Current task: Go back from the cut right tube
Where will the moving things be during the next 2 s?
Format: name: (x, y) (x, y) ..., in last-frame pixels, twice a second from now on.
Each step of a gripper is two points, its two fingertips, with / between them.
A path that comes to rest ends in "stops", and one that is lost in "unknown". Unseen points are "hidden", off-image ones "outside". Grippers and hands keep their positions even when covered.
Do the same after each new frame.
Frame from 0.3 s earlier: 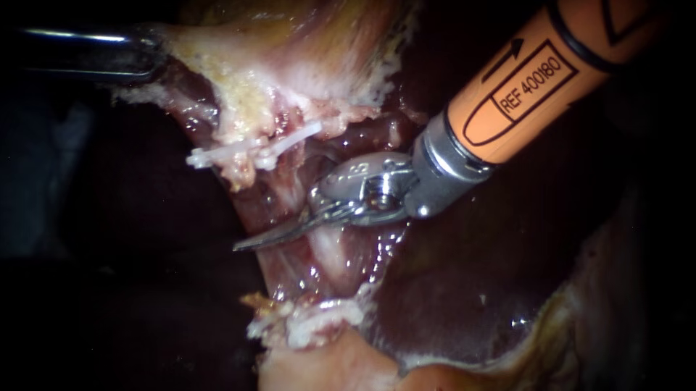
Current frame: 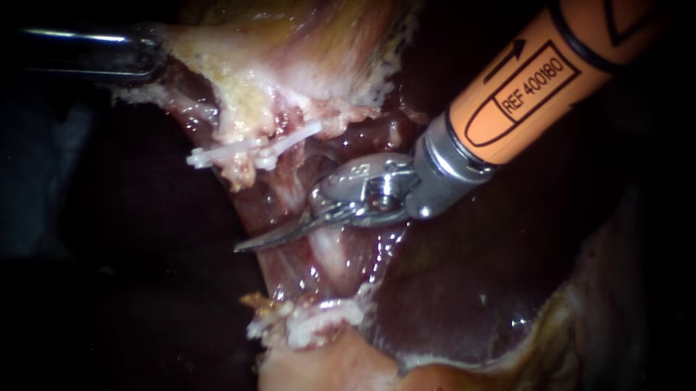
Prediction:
yellowish gallbladder: (276, 67) (276, 67) (276, 67) (289, 71) (304, 76)
left gripper: (163, 39)/(160, 70) (163, 40)/(160, 70) (164, 41)/(161, 71) (185, 53)/(181, 81) (211, 68)/(206, 93)
right gripper: (234, 249)/(236, 251) (313, 228)/(318, 270) (387, 207)/(391, 272) (423, 194)/(426, 259) (425, 192)/(427, 257)

